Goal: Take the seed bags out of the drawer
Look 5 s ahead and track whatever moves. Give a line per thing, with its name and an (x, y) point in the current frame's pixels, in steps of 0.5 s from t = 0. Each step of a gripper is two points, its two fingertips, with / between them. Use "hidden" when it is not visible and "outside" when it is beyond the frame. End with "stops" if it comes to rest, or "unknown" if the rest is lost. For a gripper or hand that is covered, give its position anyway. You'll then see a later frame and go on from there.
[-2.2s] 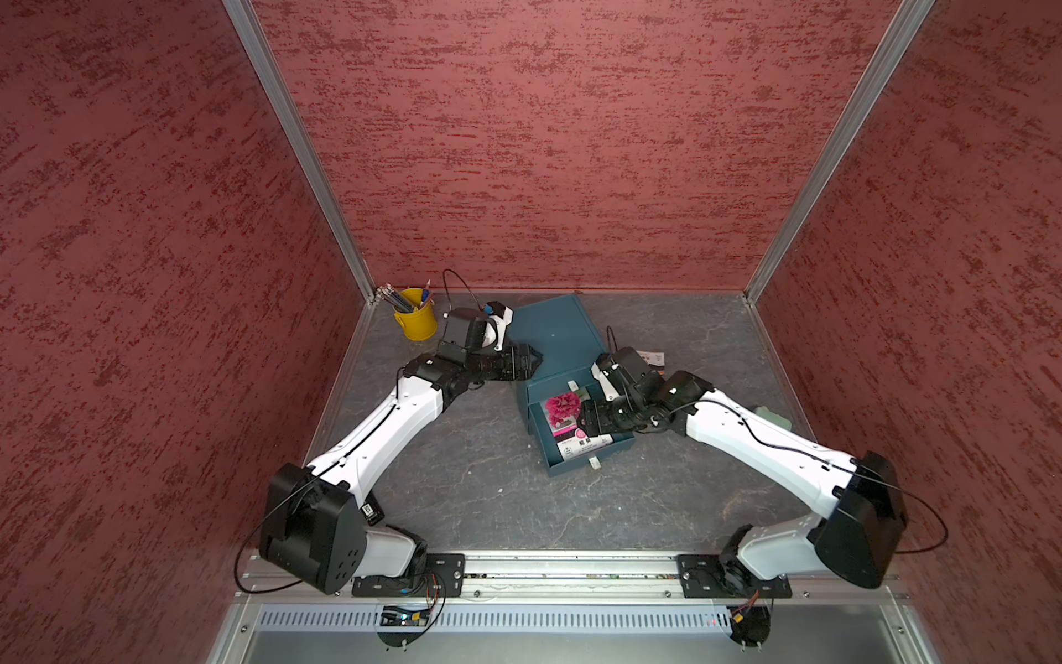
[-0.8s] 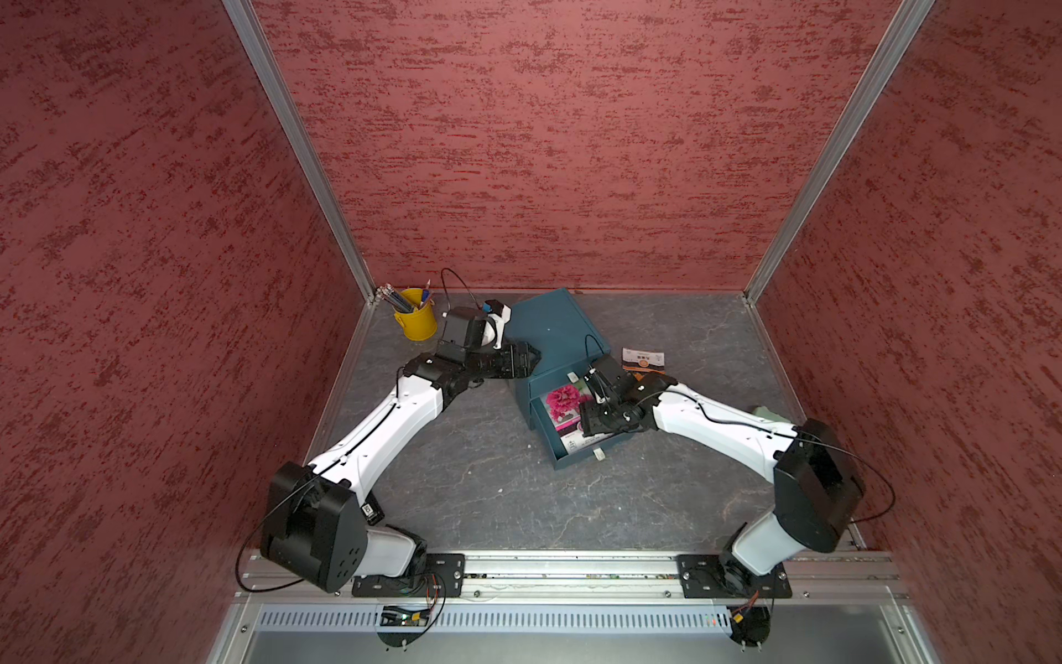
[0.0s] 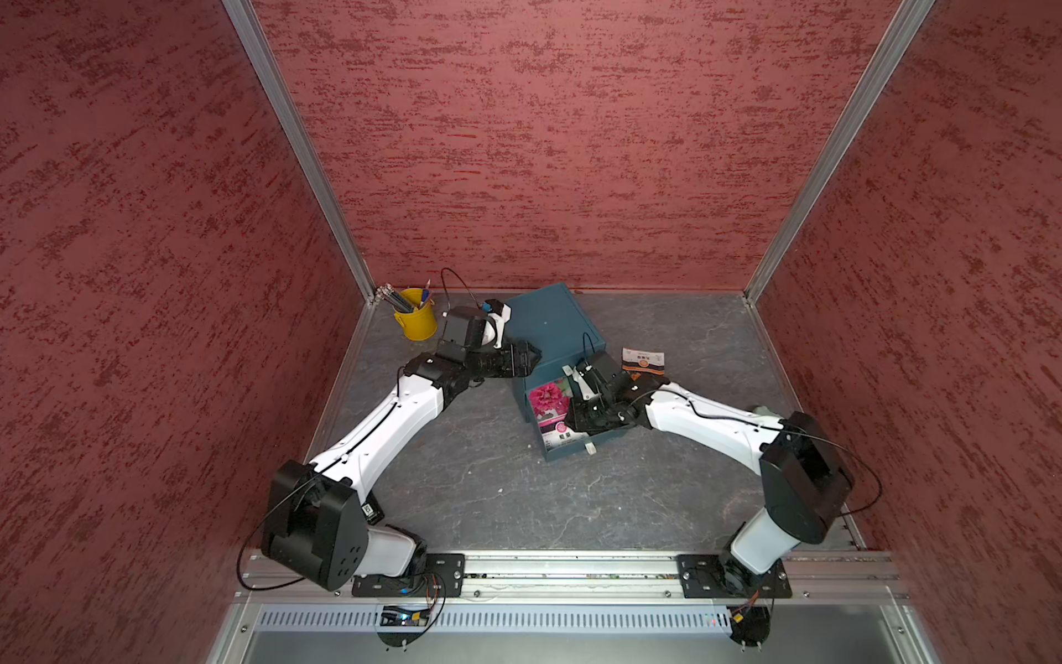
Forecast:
pink flower seed bag: (554, 412) (555, 412) (560, 409) (568, 405) (583, 403) (604, 392) (649, 396) (677, 413) (676, 437) (671, 446) (669, 455)
right gripper: (569, 427)/(568, 413) (573, 422)/(572, 412) (580, 414)/(580, 407) (591, 407)/(591, 400) (602, 407)/(602, 401) (622, 400)/(622, 395) (664, 405)/(664, 399) (687, 419)/(687, 412) (686, 438)/(687, 430) (688, 442)/(692, 428) (671, 448)/(680, 425)

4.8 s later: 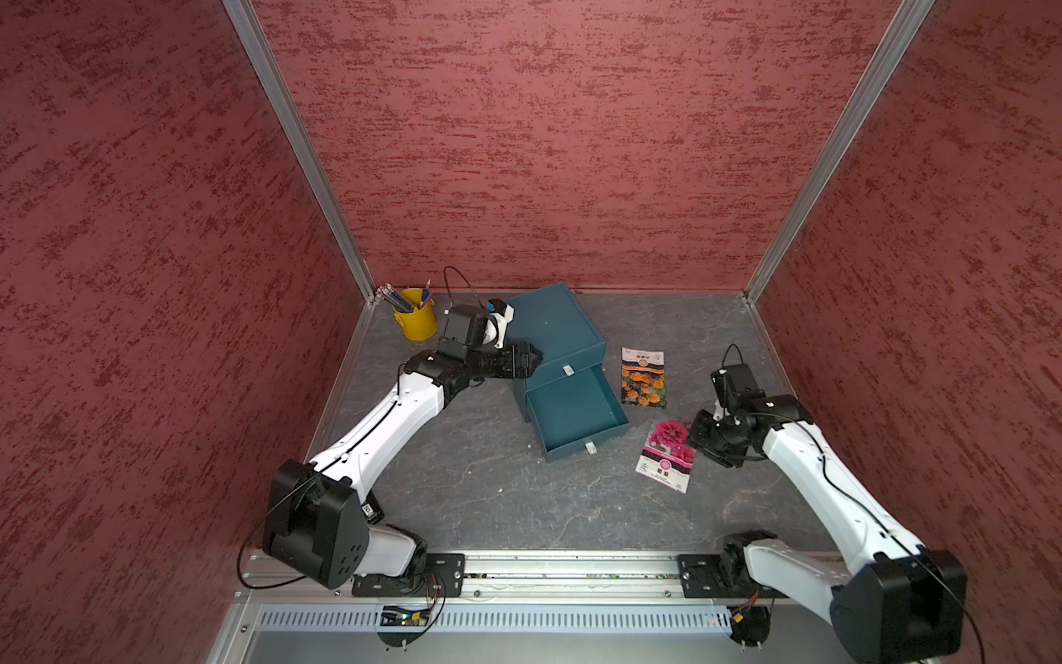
teal drawer: (576, 412) (576, 412) (576, 412) (571, 402) (564, 387) (560, 373) (556, 361) stops
right gripper: (689, 443)/(697, 420) (645, 455)/(654, 433) (599, 458)/(597, 450) (576, 442)/(574, 433) (569, 423)/(568, 415) (559, 411)/(559, 403) (552, 401)/(552, 393) (553, 404)/(553, 395) (561, 423)/(562, 411) (561, 414)/(566, 405) (562, 411)/(567, 405)

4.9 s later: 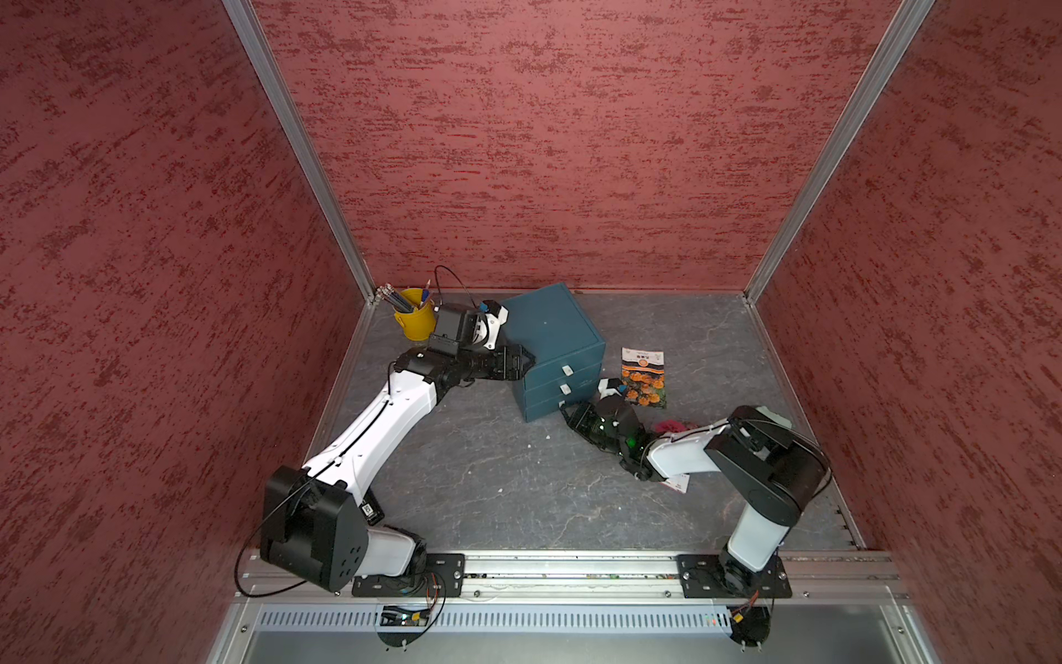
orange flower seed bag: hidden hidden hidden (546, 396) (557, 416) (561, 428) stops
teal drawer: (554, 377) (554, 377) (554, 377) (561, 392) (570, 416) (575, 428) stops
right gripper: (563, 412)/(568, 405) (561, 408)/(566, 405) (561, 408)/(564, 405) (572, 423)/(575, 420) (586, 445)/(590, 442) (593, 462)/(596, 458) (592, 462)/(595, 455) (584, 444)/(584, 430) (577, 429)/(574, 407) (576, 435)/(573, 414) (577, 438)/(572, 416)

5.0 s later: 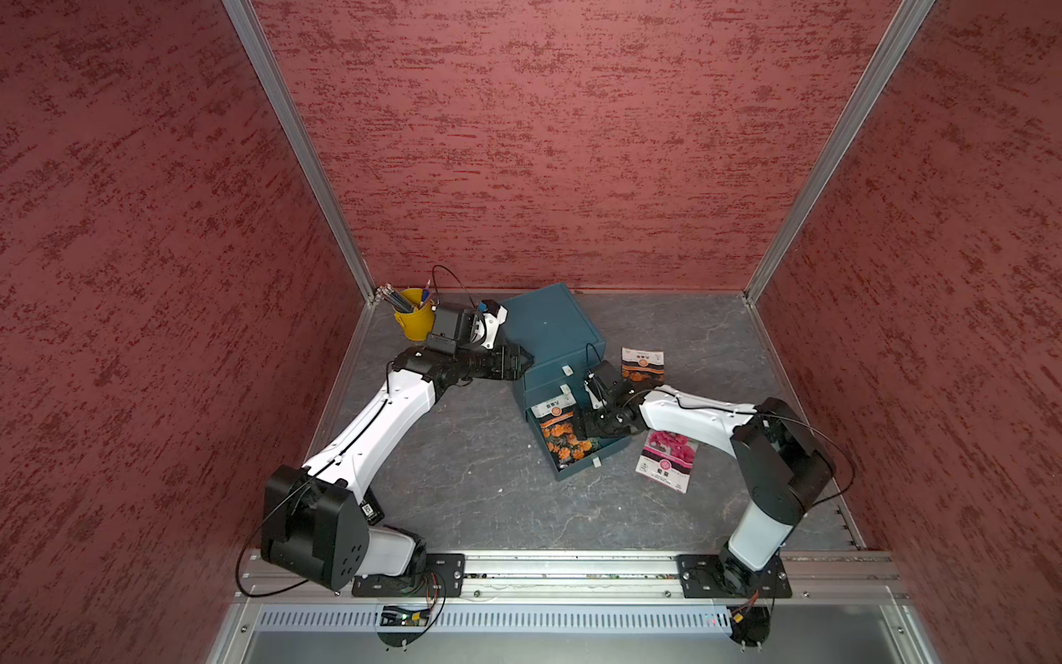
orange flower seed bag: (563, 430) (564, 432) (559, 432) (554, 432) (554, 432) (553, 431) (561, 428) (586, 419) (591, 425) stops
right gripper: (577, 438)/(573, 417) (571, 435)/(566, 413) (564, 433)/(561, 415) (559, 433)/(558, 418) (568, 434)/(567, 423) (575, 430)/(575, 421) (582, 421)/(582, 411) (598, 410)/(598, 399) (619, 400)/(623, 381) (609, 406)/(614, 386) (602, 416)/(605, 396)

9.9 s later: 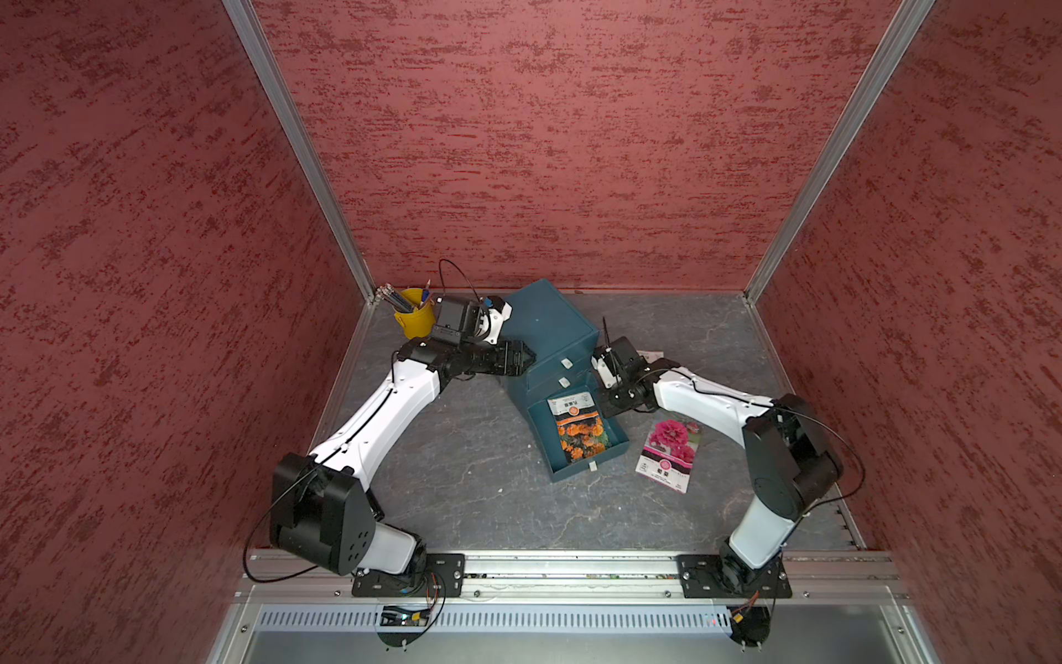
orange flower seed bag: (577, 427) (577, 424) (577, 424) (577, 425) (577, 425) (576, 425) (570, 426) (562, 428) (557, 426) (554, 421) (556, 413)
right gripper: (602, 410)/(597, 398) (606, 400)/(601, 387) (583, 415)/(577, 396) (566, 436)/(560, 412) (564, 440)/(558, 417) (564, 438)/(559, 418) (569, 437)/(563, 416) (572, 435)/(564, 414) (568, 433)/(562, 414) (568, 422)/(566, 408) (576, 404)/(575, 394)

